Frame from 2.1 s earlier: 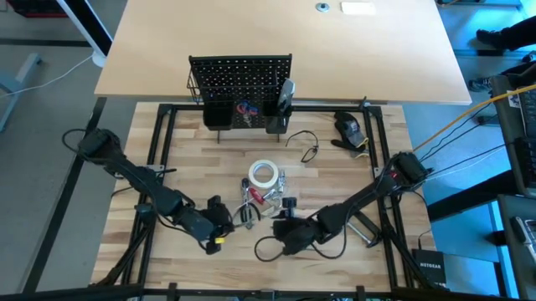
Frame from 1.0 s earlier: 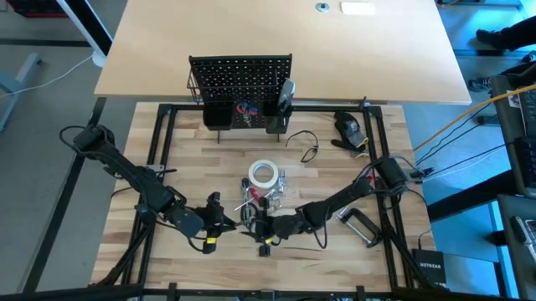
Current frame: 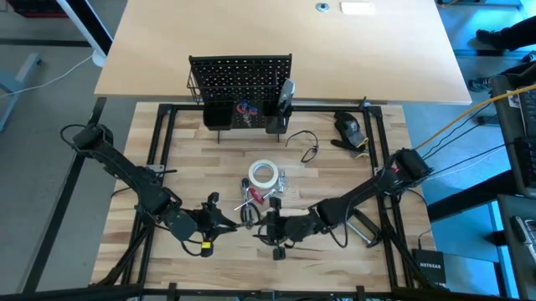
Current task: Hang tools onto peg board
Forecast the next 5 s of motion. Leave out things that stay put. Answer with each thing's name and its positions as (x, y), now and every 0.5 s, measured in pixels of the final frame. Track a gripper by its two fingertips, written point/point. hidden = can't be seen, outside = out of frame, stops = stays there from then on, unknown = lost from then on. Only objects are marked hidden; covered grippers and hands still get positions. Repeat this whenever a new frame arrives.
small silver wrench: (247, 224) (246, 221) (248, 218) (252, 215) (243, 215) (233, 216) (235, 214) stops
robot's left gripper: (237, 226)/(237, 229) (241, 221)/(241, 224) (246, 217)/(245, 220) (249, 214)/(249, 217) (248, 216)/(247, 219) (231, 216)/(231, 219) (234, 215)/(234, 218) stops
robot's right gripper: (252, 234)/(252, 224) (245, 235)/(242, 216) (241, 232)/(239, 215) (241, 228)/(240, 219) (241, 223)/(241, 221) (243, 220)/(243, 220) (242, 221)/(242, 212) (229, 226)/(228, 211) (228, 224)/(227, 215) (227, 219)/(227, 218) (227, 223)/(227, 223)

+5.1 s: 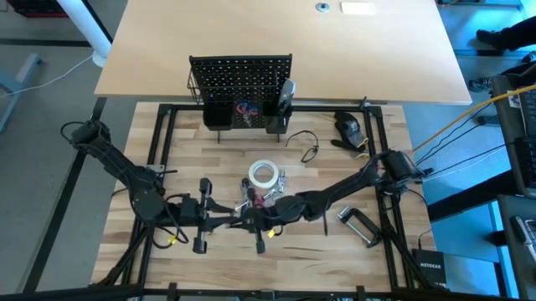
small silver wrench: (237, 212) (225, 211) (234, 196) (239, 195) (240, 195) (245, 193) (250, 189) (251, 187) (251, 187) (265, 169) (286, 128)
robot's left gripper: (237, 213)/(236, 216) (226, 211)/(226, 214) (229, 202)/(229, 205) (232, 200)/(233, 203) (233, 200)/(234, 203) (241, 194)/(242, 197) (245, 191)/(247, 193) (246, 190)/(247, 193) (250, 195)/(251, 198) (245, 200)/(246, 203) (236, 194)/(237, 197)
robot's right gripper: (226, 225)/(226, 225) (241, 218)/(241, 218) (286, 212)/(286, 212) (285, 214)/(285, 211) (283, 214)/(283, 205) (253, 202)/(255, 191) (252, 190)/(255, 181) (249, 184)/(251, 180) (250, 183)/(250, 182) (261, 166)/(262, 165) (288, 124)/(289, 123)

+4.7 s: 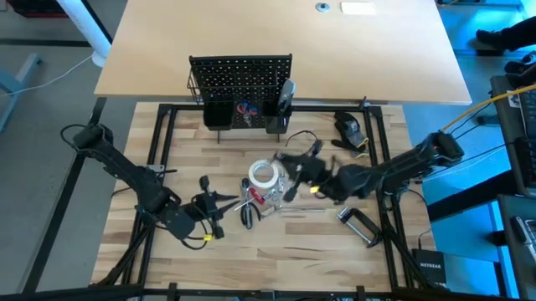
small silver wrench: (275, 156) (286, 116) (281, 103) (276, 104) (273, 107) (272, 110) hidden hidden hidden hidden hidden
robot's right gripper: (275, 152)/(276, 150) (288, 112)/(289, 111) (281, 100)/(282, 99) (277, 105)/(278, 104) (277, 107)/(279, 106) (273, 112)/(282, 104) (280, 186)/(283, 173) (301, 213)/(300, 201) (303, 214)/(302, 204) (303, 212)/(303, 208) (303, 209)/(302, 208)

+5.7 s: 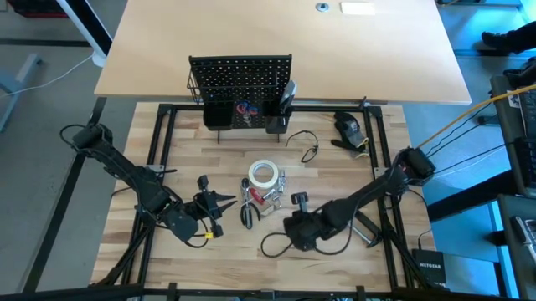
long thin metal tool: (301, 210) (300, 210) (299, 210) (299, 210) (297, 208) (290, 206) (283, 208) (281, 210) (281, 210) (278, 206) (277, 205)
robot's left gripper: (236, 197)/(237, 200) (237, 196)/(238, 199) (237, 197)/(238, 200) (237, 197)/(238, 200) (237, 197)/(238, 200) (237, 197)/(238, 200) (241, 201)/(242, 204) (270, 226)/(270, 229) (270, 223)/(270, 225) (265, 213)/(265, 215) (262, 215)/(263, 218)
robot's right gripper: (291, 220)/(290, 220) (288, 231)/(287, 225) (284, 233)/(283, 227) (284, 227)/(284, 227) (283, 225)/(283, 225) (281, 213)/(281, 212) (288, 216)/(288, 213) (299, 223)/(299, 220) (305, 226)/(305, 222) stops

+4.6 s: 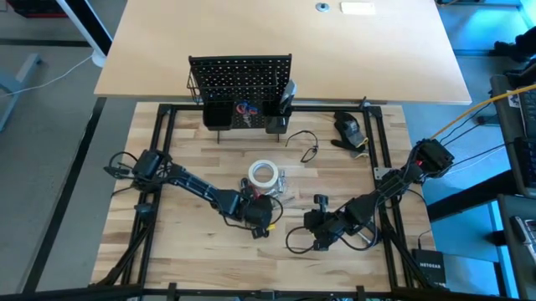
long thin metal tool: (277, 205) (276, 205) (277, 205) (279, 207) (283, 214) (280, 227) (278, 230) (277, 231) (277, 231) (276, 229) (275, 221)
robot's left gripper: (263, 210)/(264, 212) (262, 214)/(263, 219) (263, 213)/(263, 214) (262, 212)/(262, 212) (264, 214)/(264, 214) (260, 217)/(260, 217) (259, 218)/(259, 218) (259, 218)/(259, 218) (259, 218)/(259, 218) (260, 217)/(259, 218) (247, 207)/(247, 211)
robot's right gripper: (305, 225)/(305, 221) (303, 226)/(304, 222) (303, 226)/(303, 222) (305, 228)/(305, 225) (311, 233)/(311, 229) (310, 232)/(310, 227) (295, 236)/(295, 227) (278, 233)/(279, 225) (278, 237)/(278, 231) (277, 233)/(278, 232) (280, 231)/(280, 230)

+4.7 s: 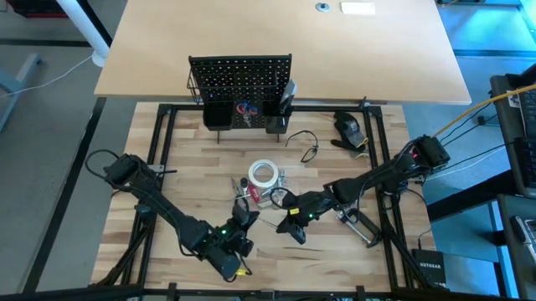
long thin metal tool: (276, 227) (275, 217) (274, 207) (274, 197) (272, 185) (271, 176) (270, 169) (270, 164) (279, 149) (288, 120) (283, 110)
robot's left gripper: (259, 212)/(258, 215) (235, 199)/(237, 205) (217, 183)/(221, 189) (247, 207)/(247, 210) (243, 178)/(243, 179) (251, 153)/(251, 153) (262, 152)/(262, 152) (271, 157)/(271, 157) (262, 156)/(262, 156) (253, 148)/(253, 149) (253, 148)/(253, 149)
robot's right gripper: (277, 233)/(278, 232) (280, 225)/(280, 223) (278, 204)/(279, 202) (277, 200)/(277, 198) (271, 193)/(272, 192) (270, 171)/(271, 170) (270, 168)/(271, 167) (270, 168)/(270, 166) (273, 160)/(273, 158) (291, 113)/(292, 111) (284, 107)/(285, 106)

